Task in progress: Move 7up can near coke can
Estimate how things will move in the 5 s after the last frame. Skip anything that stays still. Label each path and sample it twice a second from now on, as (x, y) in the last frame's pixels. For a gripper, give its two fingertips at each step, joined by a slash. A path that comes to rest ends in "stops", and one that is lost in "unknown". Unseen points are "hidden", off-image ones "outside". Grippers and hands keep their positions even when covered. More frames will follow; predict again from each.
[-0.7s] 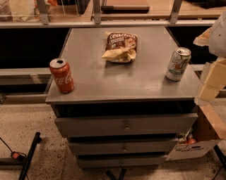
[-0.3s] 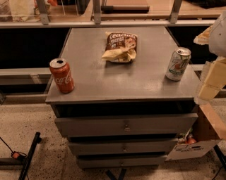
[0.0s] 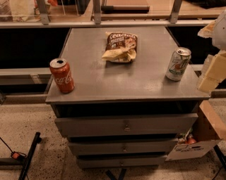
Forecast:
7up can: (178, 64) (178, 64) (178, 64) (178, 64) (178, 64) (178, 63) (176, 62) (168, 61) (150, 59) (124, 59) (101, 59)
robot gripper with yellow fingers: (200, 92)/(198, 34) (195, 78)/(203, 28) (188, 73)/(201, 30) (180, 73)/(196, 37) (173, 72)/(192, 43) (170, 67)/(180, 51) (168, 65)/(176, 53) (160, 64)/(168, 52) (142, 64)/(149, 50) (117, 64)/(122, 50) (96, 65)/(99, 50)

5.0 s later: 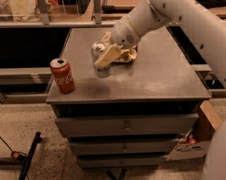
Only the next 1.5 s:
7up can: (101, 59) (94, 62) (88, 67) (90, 71)
robot gripper with yellow fingers: (96, 65)/(99, 50) (89, 68)/(91, 52) (83, 73)/(85, 56) (90, 81)/(82, 49)

